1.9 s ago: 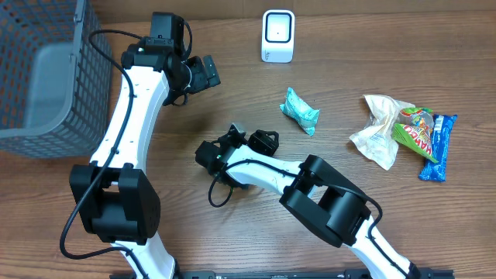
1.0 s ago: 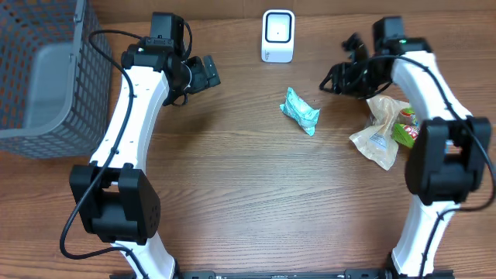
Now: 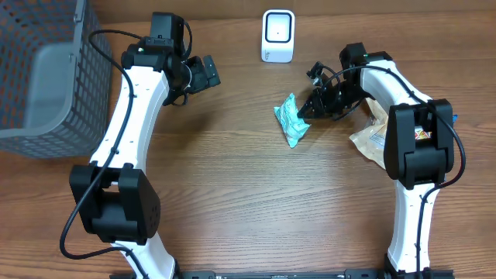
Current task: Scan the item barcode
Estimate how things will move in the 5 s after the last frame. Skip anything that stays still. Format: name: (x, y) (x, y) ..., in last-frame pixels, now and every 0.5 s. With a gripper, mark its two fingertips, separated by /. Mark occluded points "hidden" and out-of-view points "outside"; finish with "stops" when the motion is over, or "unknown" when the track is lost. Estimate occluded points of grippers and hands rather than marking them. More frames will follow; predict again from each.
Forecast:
teal snack packet: (291, 120) (288, 120) (285, 121) (284, 99) (284, 66) (294, 18) (297, 8) (291, 12) (275, 8) (266, 8) (257, 7)
robot's right gripper: (299, 117)/(299, 117) (291, 119)/(303, 121) (281, 124)/(286, 124) (277, 113)/(279, 113) (283, 71)/(282, 73) outside outside (287, 10)/(288, 11) outside (276, 29)/(279, 28) (278, 22)/(281, 21)

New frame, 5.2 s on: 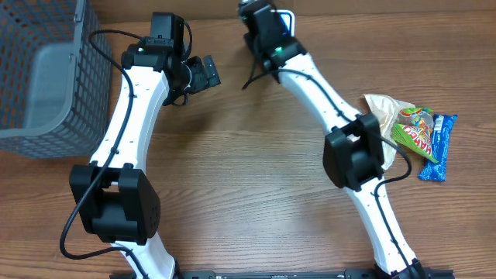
teal snack packet: (251, 5) (252, 8) (272, 2) (308, 17) (336, 35) (352, 47) (360, 50) (364, 89) (373, 106) (366, 115) (347, 117)
robot's right gripper: (264, 27)/(267, 25) (268, 18)/(270, 16) (282, 18)/(284, 17) (313, 34)/(316, 34) (340, 48)/(343, 48) (355, 57)/(359, 57) (361, 58)/(365, 58) (360, 94)/(363, 95) (379, 112)/(384, 113) (374, 110)/(391, 113) (369, 106)/(386, 110)

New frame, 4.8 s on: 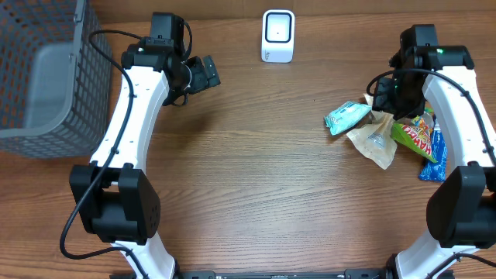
robot's left gripper: (181, 93)/(215, 79) (181, 93)/(215, 79) (181, 93)/(215, 79) (181, 93)/(215, 79) (181, 93)/(215, 79) (181, 93)/(215, 79) (181, 93)/(215, 79) (181, 93)/(215, 79) (182, 93)/(215, 78) (146, 69)/(193, 59) (120, 117)/(170, 119)
robot's right gripper: (372, 108)/(390, 111) (363, 94)/(392, 100) (398, 102)/(449, 107) (411, 105)/(468, 103) (379, 130)/(426, 126) (368, 152)/(411, 149) (364, 158)/(406, 155) stops

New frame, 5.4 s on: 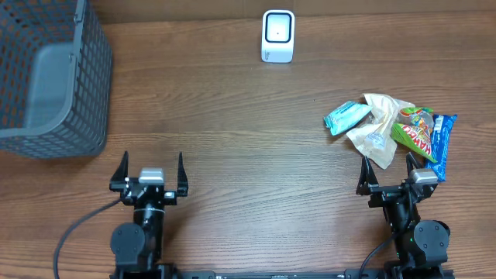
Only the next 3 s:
robot's left gripper: (132, 152)/(177, 154) (139, 163)/(181, 164) stops

